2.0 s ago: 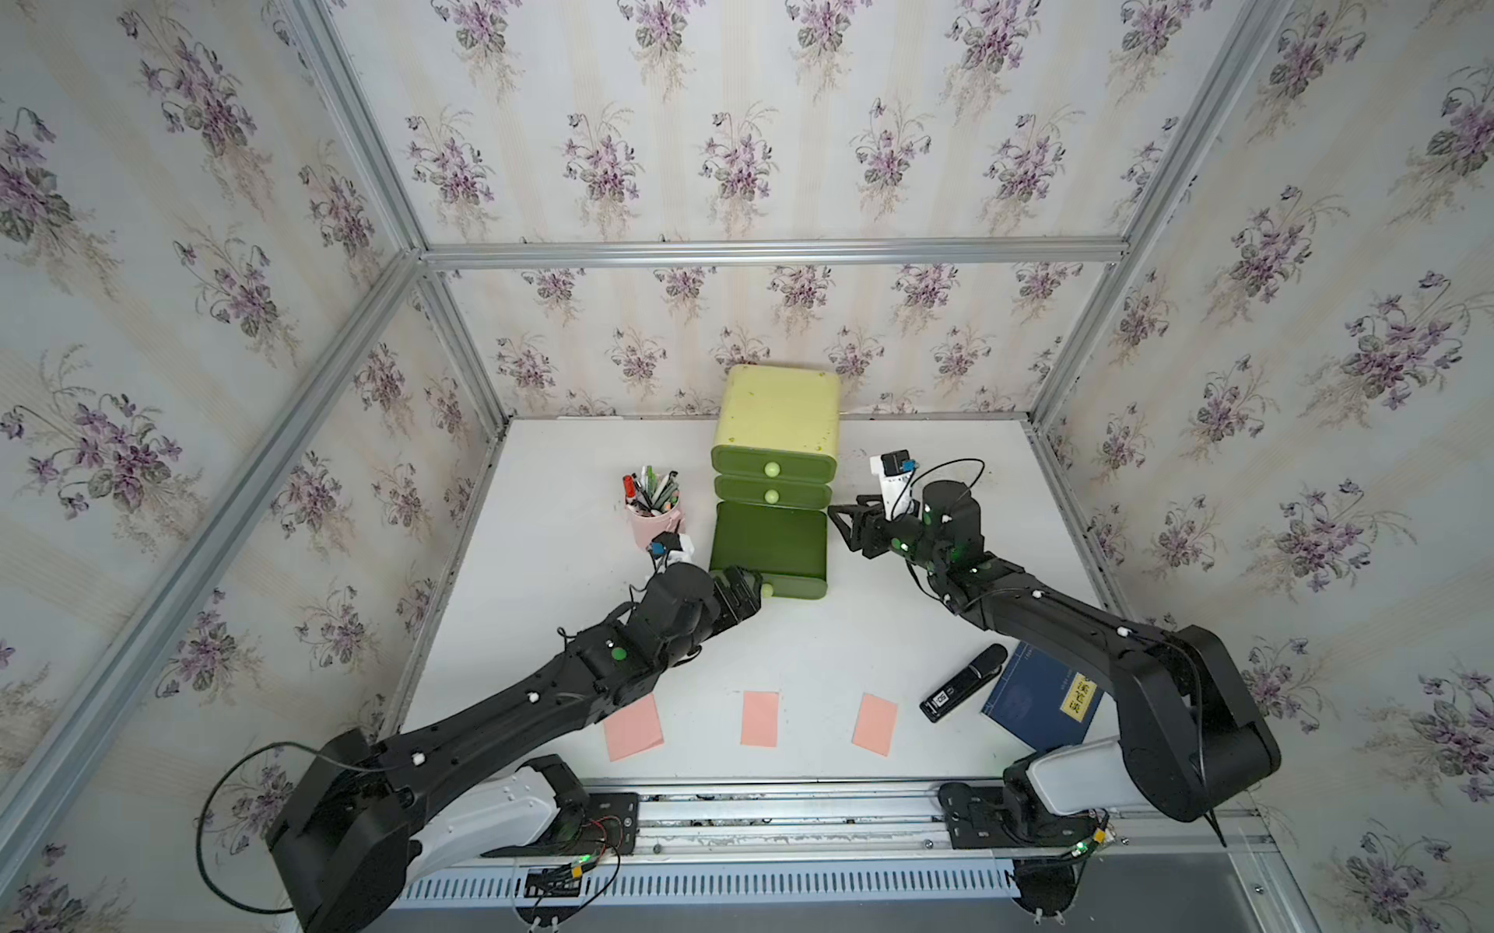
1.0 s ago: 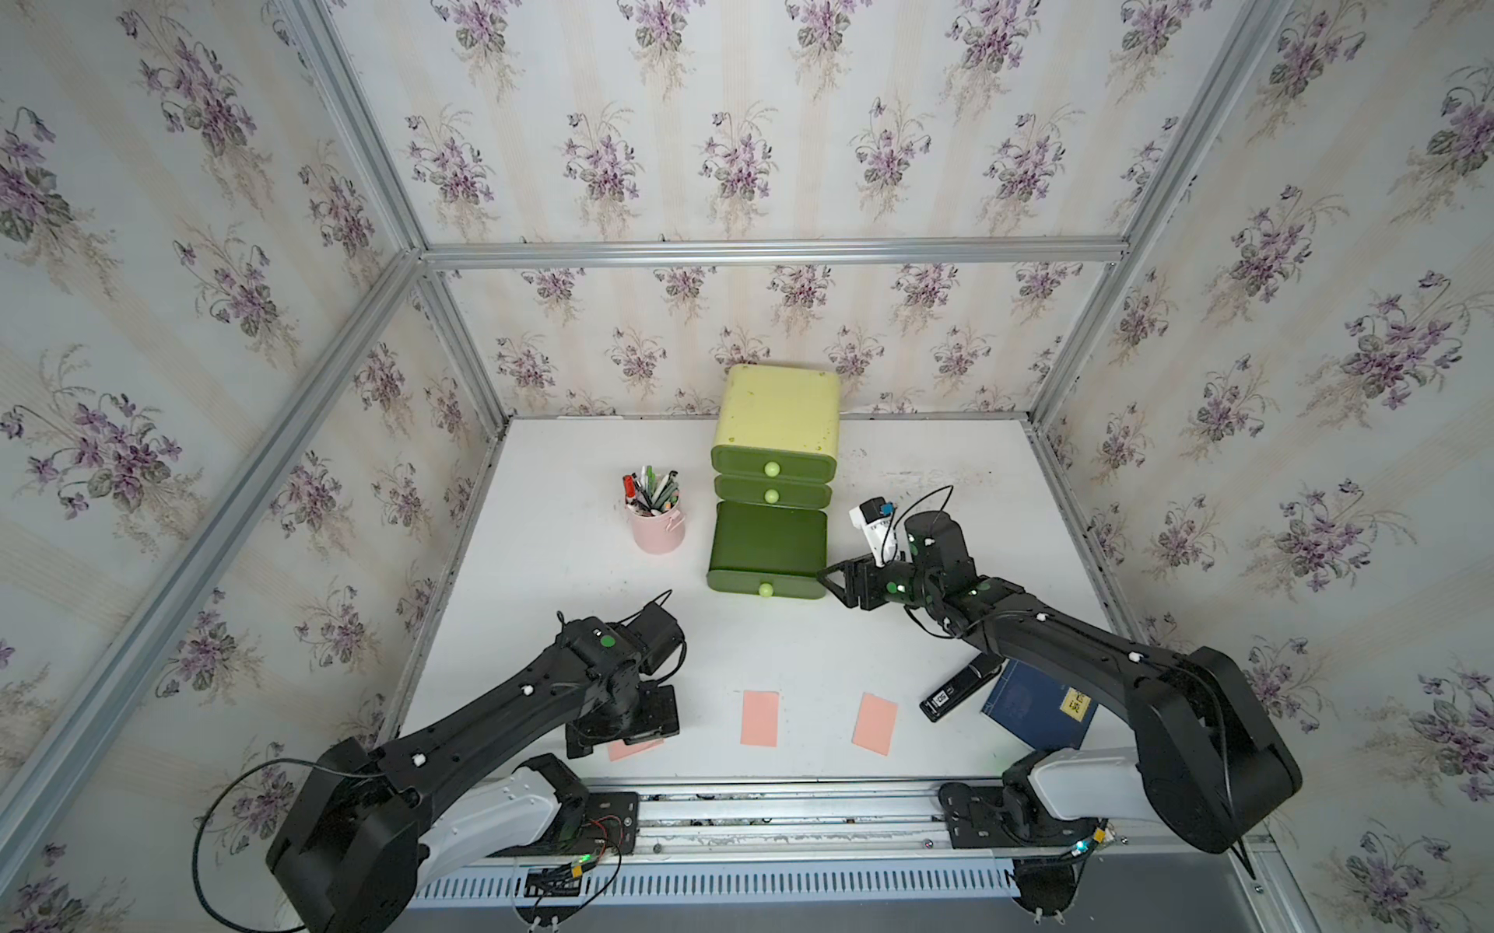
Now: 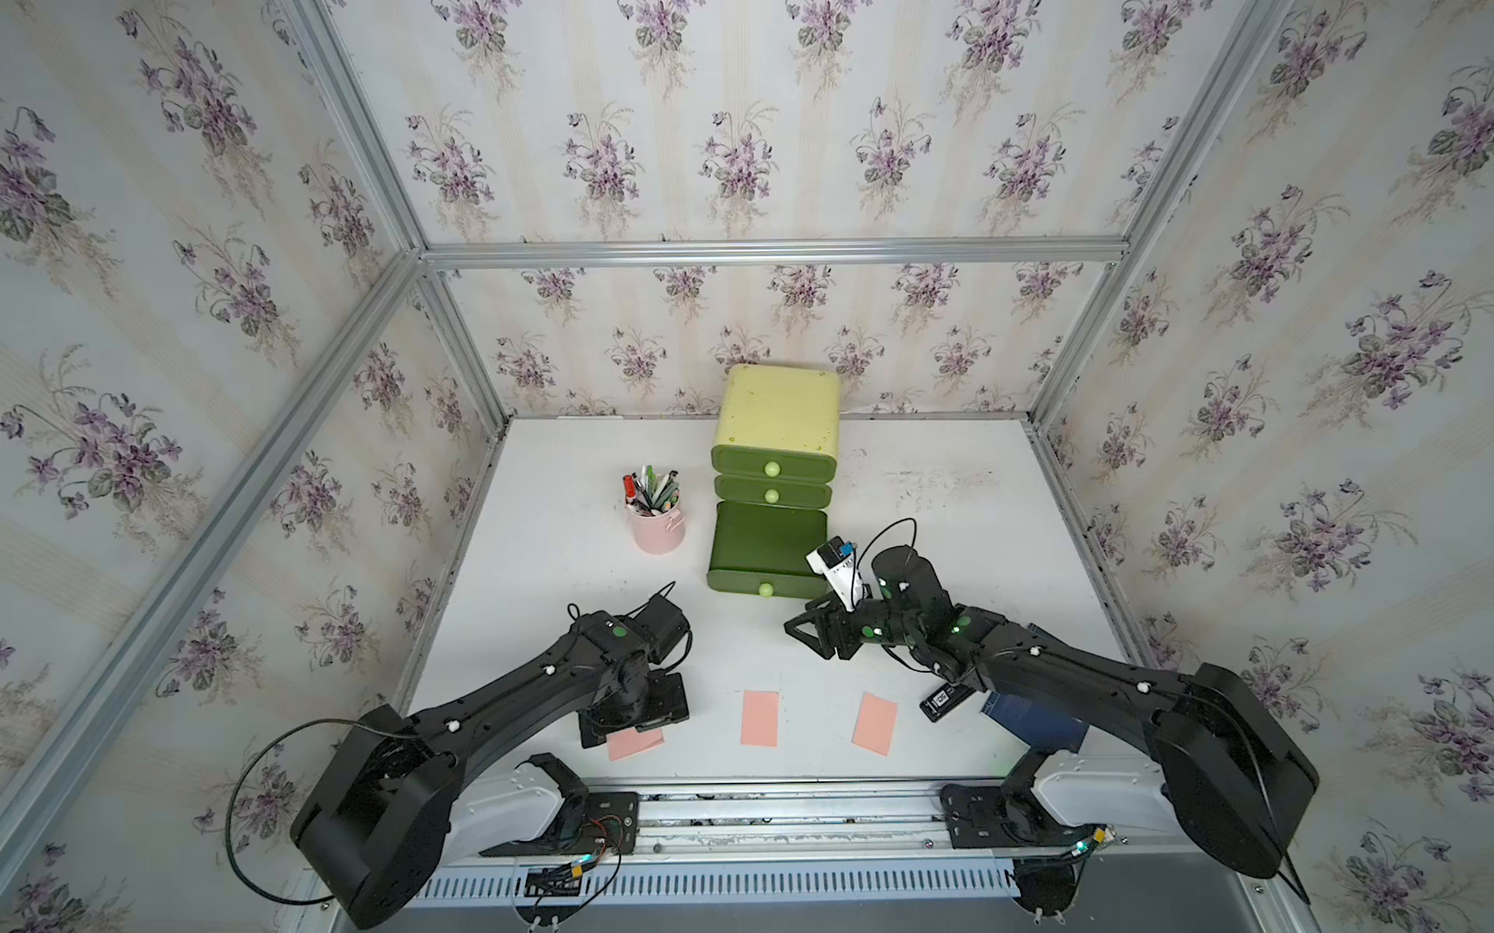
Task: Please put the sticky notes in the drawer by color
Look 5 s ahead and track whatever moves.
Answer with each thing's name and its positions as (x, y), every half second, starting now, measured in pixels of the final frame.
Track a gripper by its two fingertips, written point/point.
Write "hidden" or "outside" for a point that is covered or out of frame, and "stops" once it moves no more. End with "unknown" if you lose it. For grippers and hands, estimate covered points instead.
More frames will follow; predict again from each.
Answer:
pink sticky note pad: (633, 728) (637, 726) (640, 724) (644, 723) (644, 718) hidden hidden (728, 557) stops
robot's left gripper: (608, 738)/(672, 719) (614, 738)/(676, 720) (620, 741)/(670, 729) (622, 745)/(670, 733) (628, 727)/(666, 721) (675, 619)/(712, 624) (720, 546)/(753, 556) stops
robot's right gripper: (786, 627)/(806, 609) (791, 648)/(808, 627) (783, 666)/(796, 647) (781, 670)/(794, 651) (781, 669)/(794, 649) (790, 645)/(803, 624) (815, 636)/(833, 616) (830, 634)/(850, 613) (828, 638)/(849, 618) (829, 647)/(849, 628) (829, 651)/(850, 633)

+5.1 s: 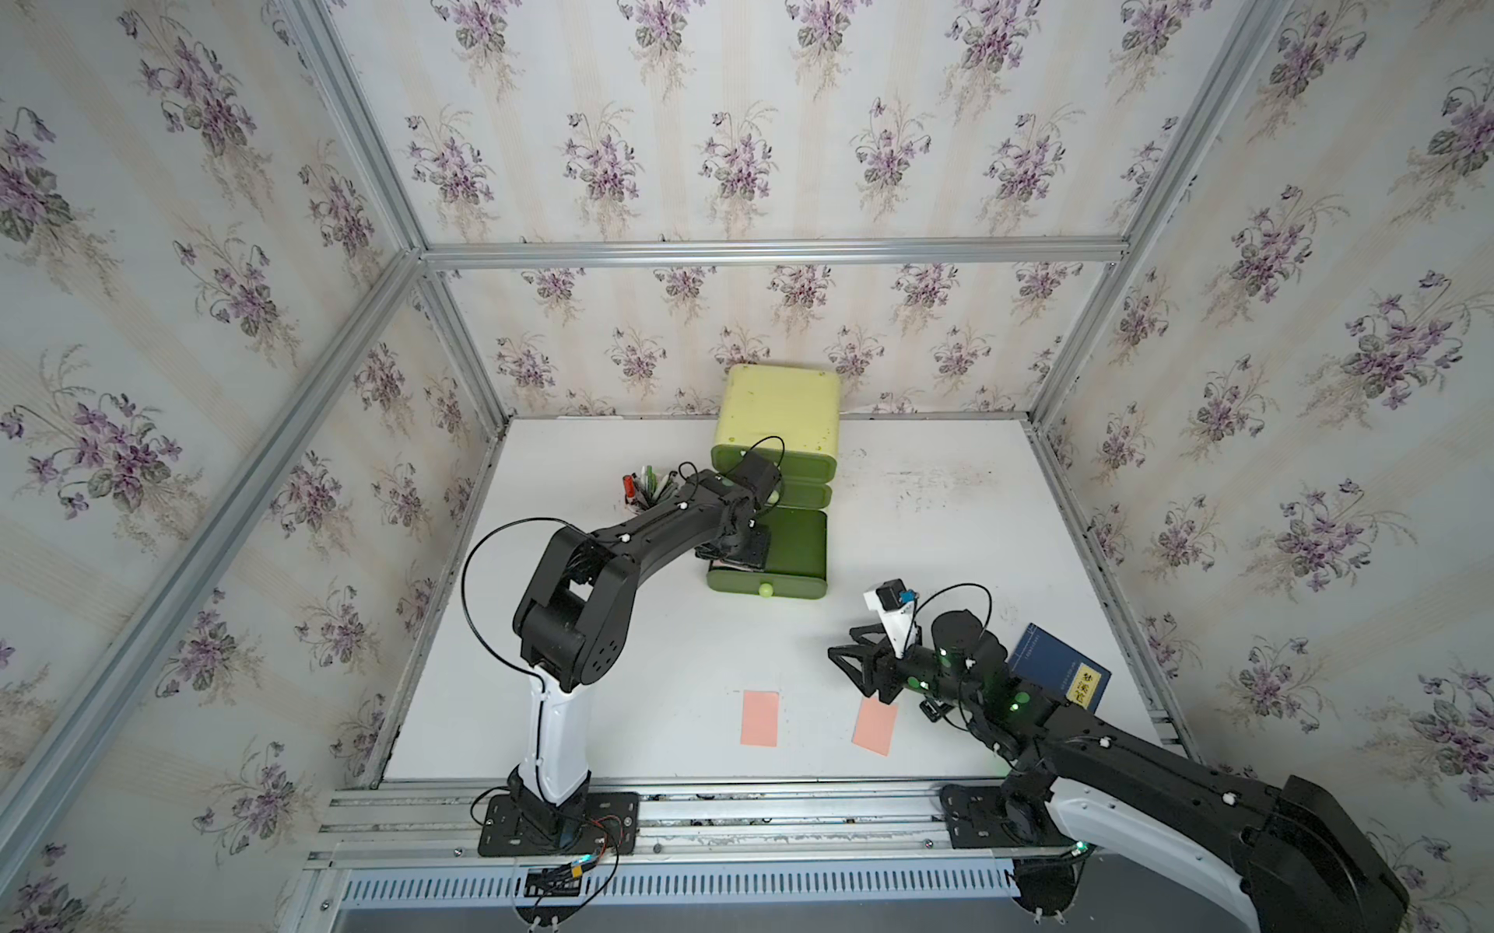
robot's left gripper: (719, 552)/(755, 560) (717, 549)/(758, 557) (716, 549)/(761, 556) (718, 558)/(774, 561) (739, 592)/(789, 592) (725, 601)/(777, 602) (718, 610)/(771, 612) stops
robot's right gripper: (830, 651)/(850, 633) (829, 653)/(849, 635) (829, 652)/(850, 634) (838, 650)/(872, 638) (856, 698)/(899, 713) (851, 724)/(906, 731) (857, 735)/(903, 732) (847, 738)/(889, 724) (830, 722)/(874, 705) (841, 728)/(878, 707) (846, 727)/(878, 707)

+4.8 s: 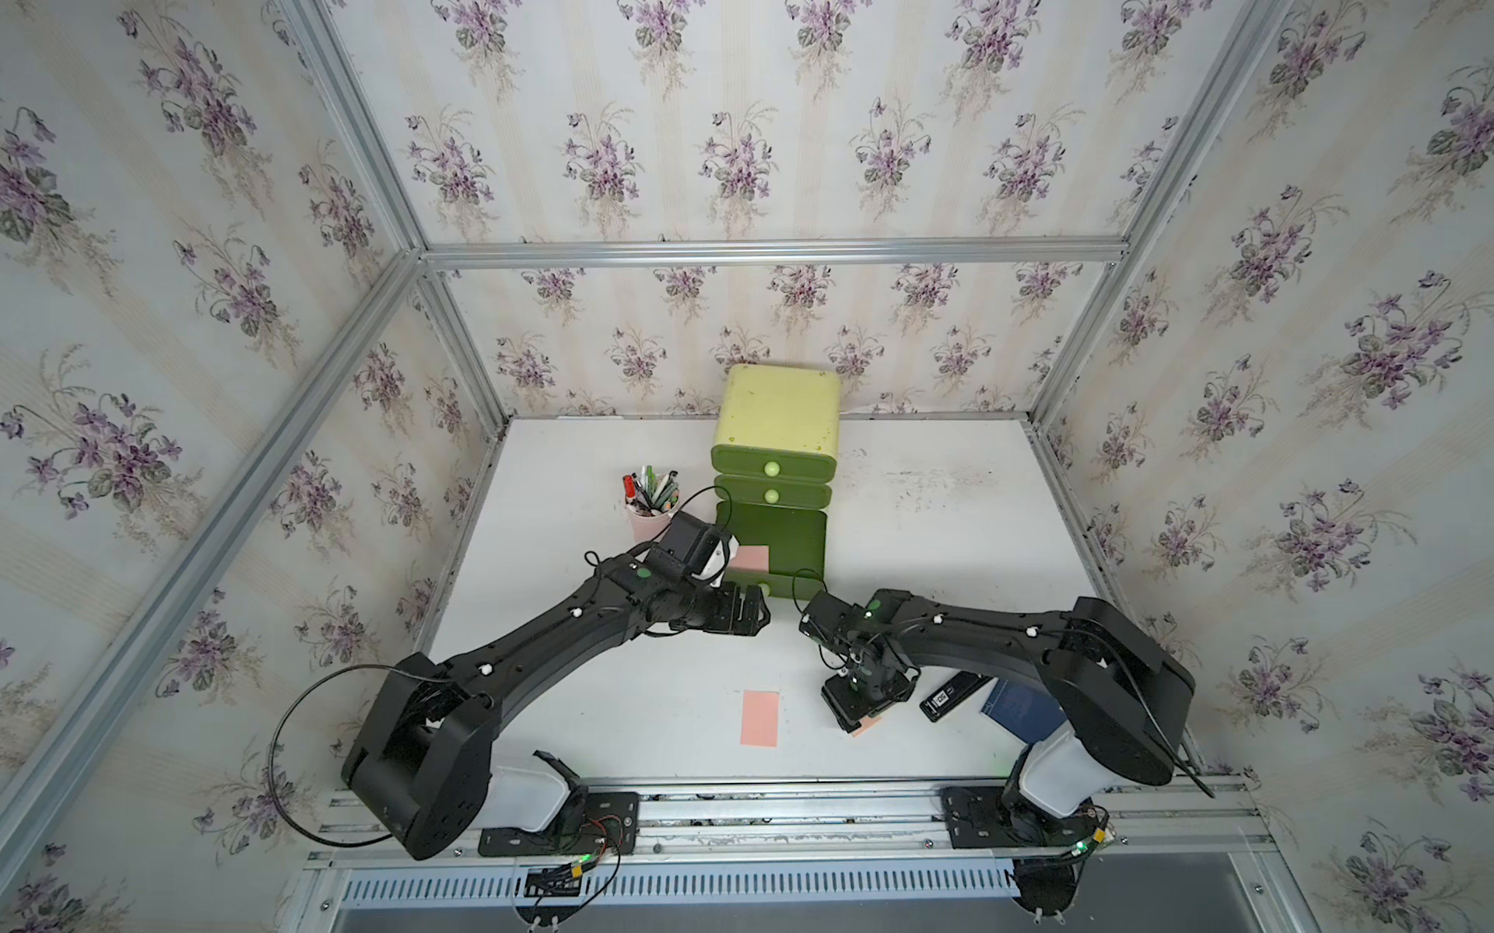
pink sticky note pad: (861, 709) hidden hidden hidden hidden hidden hidden hidden hidden (791, 541) (791, 541)
robot's left gripper: (715, 617)/(768, 619) (708, 617)/(762, 620) (705, 618)/(759, 620) (689, 618)/(744, 618) (687, 626)/(741, 625) (683, 633)/(737, 632) (681, 632)/(735, 632) (681, 633)/(735, 632) (680, 632)/(735, 633) (688, 642)/(741, 644) (698, 683)/(756, 696)
robot's right gripper: (845, 727)/(878, 707) (852, 726)/(878, 708) (823, 683)/(842, 670) (809, 595)/(828, 581) (793, 544)/(808, 524) (794, 547)/(803, 526) (798, 553)/(807, 529) (798, 552)/(808, 524) (799, 550)/(809, 519) (803, 535)/(819, 505) (828, 537)/(860, 516)

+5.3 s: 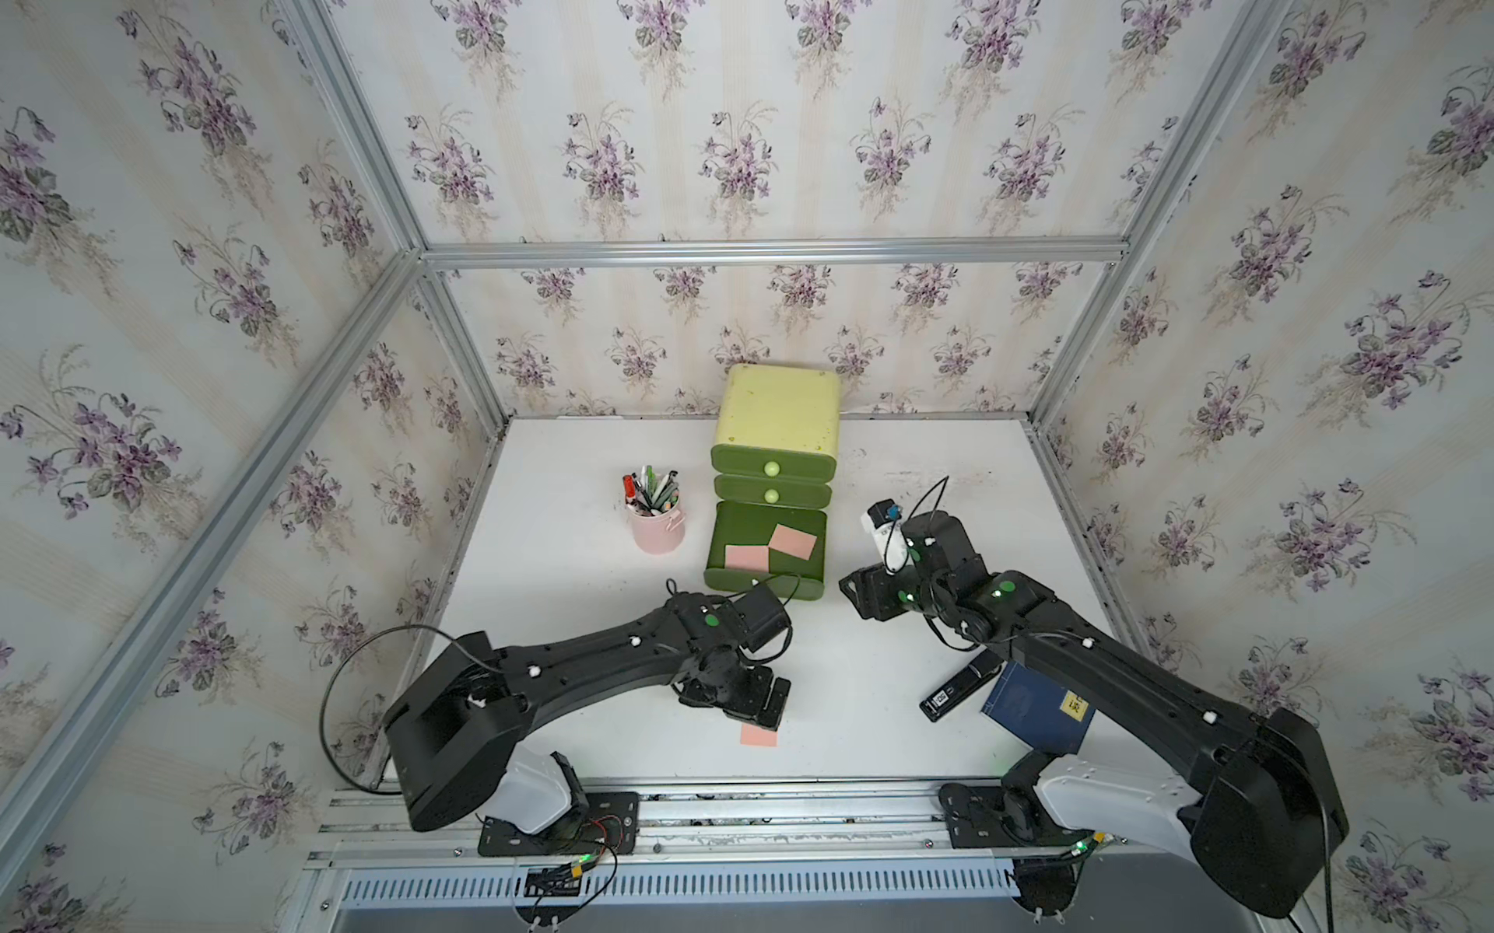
pink sticky note pad: (759, 718) (759, 718) (759, 718) (755, 722) (765, 697) hidden hidden hidden hidden hidden (789, 560)
robot's left gripper: (717, 703)/(777, 720) (730, 712)/(787, 732) (735, 721)/(777, 736) (741, 732)/(762, 740) (761, 699)/(779, 714) (753, 621)/(766, 643) (758, 575)/(767, 602) (762, 543)/(763, 570) (780, 530)/(776, 558) stops
robot's right gripper: (842, 584)/(876, 571) (850, 599)/(884, 588) (850, 605)/(884, 593) (852, 610)/(885, 599) stops

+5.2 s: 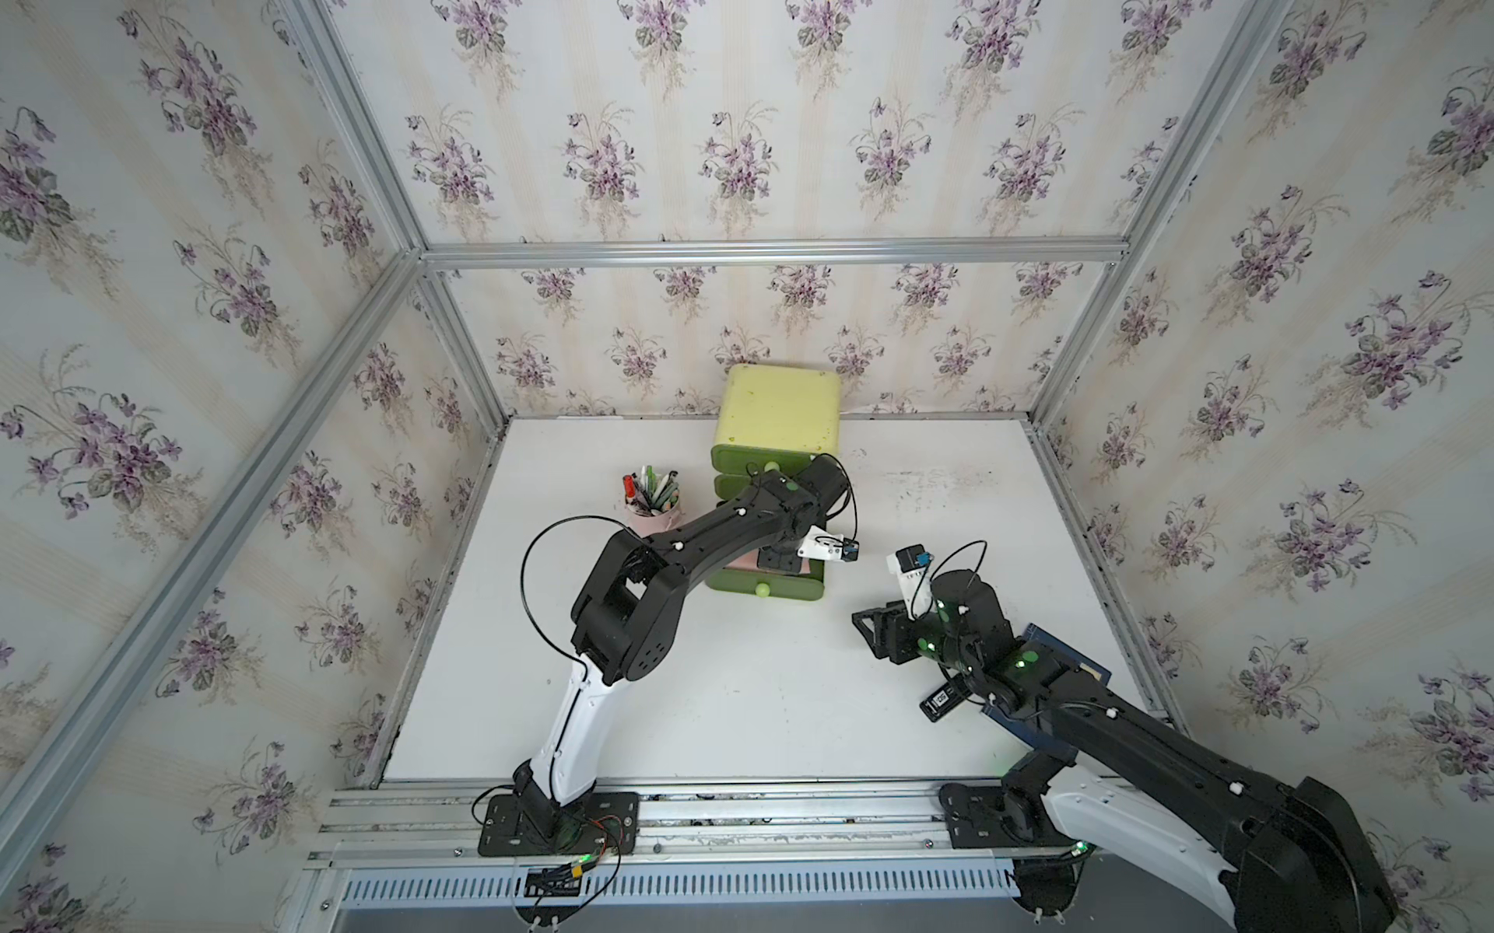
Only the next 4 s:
green drawer with round knob: (768, 550) (768, 550) (768, 550) (767, 541) (768, 519) (771, 502) stops
robot's left gripper: (782, 534)/(778, 564) (783, 462)/(804, 521) (708, 400)/(762, 411) (707, 421)/(759, 428) (715, 429)/(764, 436) (712, 427)/(762, 434) (699, 412)/(754, 422) (581, 537)/(641, 549) (550, 561)/(608, 559)
robot's right gripper: (854, 617)/(886, 607) (836, 612)/(861, 601) (753, 623)/(779, 604) (739, 606)/(766, 586) (741, 576)/(769, 554) (748, 540)/(777, 518) (761, 525)/(798, 500) (887, 518)/(943, 504) (938, 544)/(995, 545)

